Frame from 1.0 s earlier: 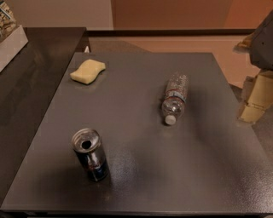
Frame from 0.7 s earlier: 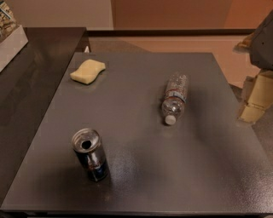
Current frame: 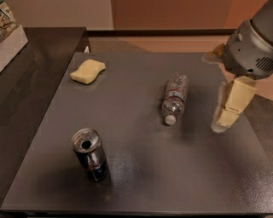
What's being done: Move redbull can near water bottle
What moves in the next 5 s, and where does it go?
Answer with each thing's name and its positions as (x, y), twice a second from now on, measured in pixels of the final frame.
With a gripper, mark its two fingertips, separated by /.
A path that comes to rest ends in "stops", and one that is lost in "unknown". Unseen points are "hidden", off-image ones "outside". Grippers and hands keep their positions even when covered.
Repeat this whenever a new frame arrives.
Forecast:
Red Bull can: (91, 155) (91, 155) (91, 155) (91, 155) (91, 155) (89, 153) (84, 147) (85, 138) (89, 120) (110, 95) (131, 83)
robot gripper: (217, 129)/(203, 59) (187, 141)/(169, 69) (157, 153)/(137, 77) (133, 165)/(111, 86) (119, 175)/(89, 98) (104, 169)/(81, 115) (90, 156)/(80, 128) (90, 147)/(82, 119) (92, 129)/(87, 104) (111, 102)/(106, 80) (130, 88)/(127, 70)

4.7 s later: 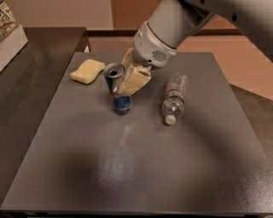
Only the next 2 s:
Red Bull can: (118, 88) (137, 80) (146, 77) (150, 77) (154, 77)
robot gripper: (119, 94)/(114, 74) (136, 85)/(134, 68) (145, 82)/(143, 67) (150, 83)/(148, 67) (155, 83)/(152, 67)

